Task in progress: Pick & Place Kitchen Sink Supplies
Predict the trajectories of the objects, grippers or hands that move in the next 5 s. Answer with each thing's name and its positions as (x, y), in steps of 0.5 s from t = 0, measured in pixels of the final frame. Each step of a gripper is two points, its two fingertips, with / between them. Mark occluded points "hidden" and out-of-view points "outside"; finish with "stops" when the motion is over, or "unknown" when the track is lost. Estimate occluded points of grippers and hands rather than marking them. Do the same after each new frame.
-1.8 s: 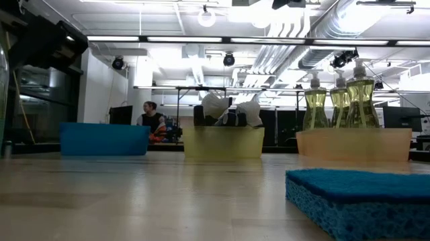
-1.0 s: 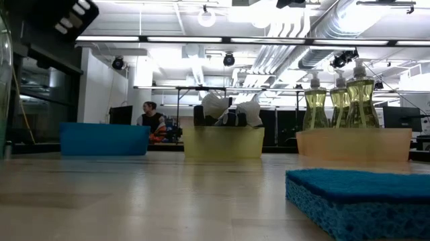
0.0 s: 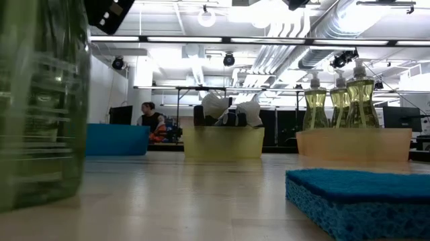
yellow dish soap pump bottle: (37, 95) (59, 95) (188, 48) (229, 35) (239, 32) (236, 36) (236, 36) (244, 28) stops
robot's right gripper: outside/(291, 9) outside/(292, 13) outside outside outside outside outside outside outside outside outside

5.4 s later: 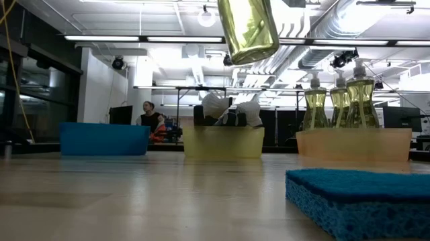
yellow dish soap pump bottle: (248, 25) (249, 23) (253, 25) (258, 27) (268, 29) (300, 29) (314, 38) (320, 67) (327, 96) (327, 105) (327, 113)
robot's left gripper: outside outside outside outside outside outside outside outside outside stops
robot's right gripper: outside outside outside outside outside outside outside (300, 36)/(315, 38) (307, 59)/(322, 58) (308, 75)/(323, 73) (308, 87)/(324, 85)

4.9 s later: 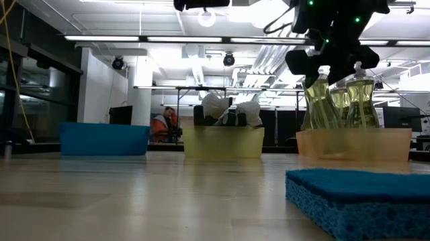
robot's left gripper: (230, 1)/outside (229, 3)/outside (231, 0)/outside (231, 0)/outside (231, 0)/outside (231, 1)/outside (231, 1)/outside outside (224, 10)/outside outside (207, 27)/outside
robot's right gripper: (308, 86)/(323, 84) (307, 90)/(326, 88) (309, 97)/(330, 96) (316, 98)/(342, 97) (325, 94)/(352, 94) (330, 90)/(359, 92) (329, 80)/(356, 88) (337, 69)/(361, 82) (372, 11)/(365, 54) outside outside

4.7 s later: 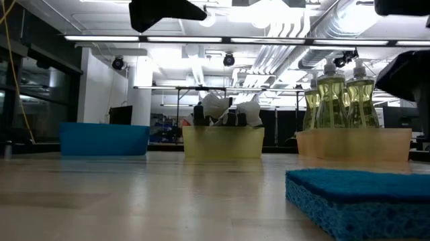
blue sponge: (366, 203) (366, 203) (367, 195) (367, 176) (340, 146) (306, 114) (272, 81) (267, 72) (262, 62) (230, 46) (239, 52)
robot's left gripper: (209, 8)/outside (208, 35)/outside (210, 33)/outside (210, 33)/outside (210, 33)/outside (208, 34)/outside (212, 49)/outside (215, 49)/outside (199, 62)/(222, 7) (200, 60)/(223, 3) (206, 46)/(216, 20)
robot's right gripper: outside outside outside/(426, 184) outside outside (376, 149)/(376, 149) (311, 75)/(311, 75) (301, 60)/(301, 60) (296, 58)/(296, 58) (271, 47)/(271, 47) (277, 51)/(277, 51)

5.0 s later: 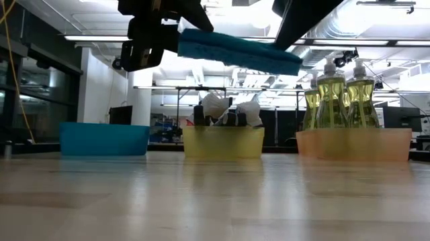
blue sponge: (239, 52) (236, 58) (212, 64) (187, 70) (163, 78) (142, 90) (121, 105) (115, 121) (116, 132) (116, 139) hidden
robot's left gripper: (206, 46)/(216, 20) (209, 31)/(210, 29) (208, 31)/(208, 30) (188, 60)/(188, 59) (148, 64)/(149, 63) (130, 80)/(130, 80) (121, 94)/(122, 94) (117, 111)/(118, 111) (115, 126)/(116, 126) (116, 130)/(118, 130) (114, 136)/(121, 136)
robot's right gripper: (277, 51)/(277, 51) (277, 51)/(277, 51) (286, 45)/(281, 53) (313, 35)/(311, 43) (309, 30)/(310, 36) (295, 39)/(300, 43) (291, 43)/(298, 46) (292, 43)/(298, 47) (295, 44)/(301, 48) stops

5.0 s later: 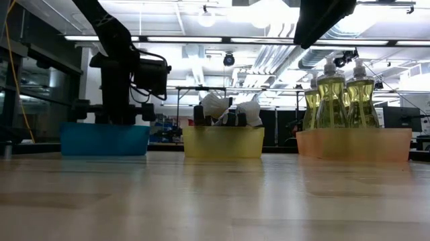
robot's left gripper: (114, 136)/(121, 136) (111, 137)/(125, 137) (114, 121)/(132, 120) (124, 89)/(140, 84) (120, 60)/(130, 41) (66, 63)/(76, 39) outside outside outside outside outside
robot's right gripper: (297, 45)/(304, 49) (299, 46)/(305, 49) (299, 46)/(305, 49) (299, 46)/(305, 49) (297, 45)/(302, 48) (312, 33)/(314, 40) (334, 8)/(332, 19) stops

